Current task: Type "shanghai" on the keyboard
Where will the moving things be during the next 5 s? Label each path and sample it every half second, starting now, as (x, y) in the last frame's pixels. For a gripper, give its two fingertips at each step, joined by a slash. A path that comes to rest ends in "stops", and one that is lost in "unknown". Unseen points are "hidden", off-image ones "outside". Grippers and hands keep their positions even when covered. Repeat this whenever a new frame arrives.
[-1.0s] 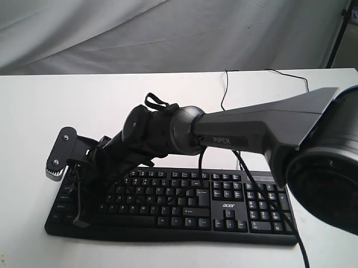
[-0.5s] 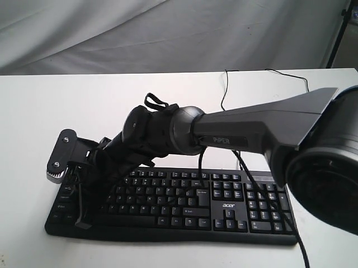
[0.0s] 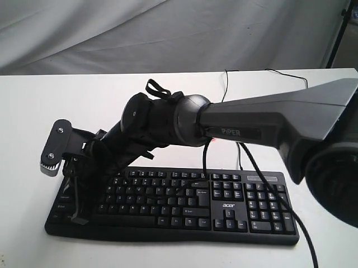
robot's right gripper: (66, 196)/(66, 196) (81, 202)/(81, 202) (133, 186)/(133, 186) (139, 189)/(139, 189) (139, 188)/(139, 188) (141, 192)/(141, 192) (141, 192)/(141, 192) (135, 177)/(135, 177) (137, 169)/(137, 169) (129, 108)/(129, 108) (126, 84)/(126, 84)

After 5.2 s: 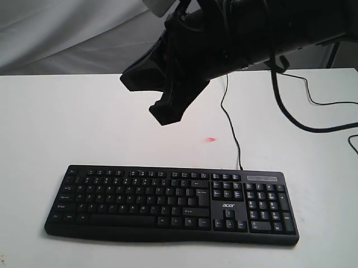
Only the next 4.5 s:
robot's right gripper: (126, 84)/(126, 84) outside outside outside outside outside outside outside stops

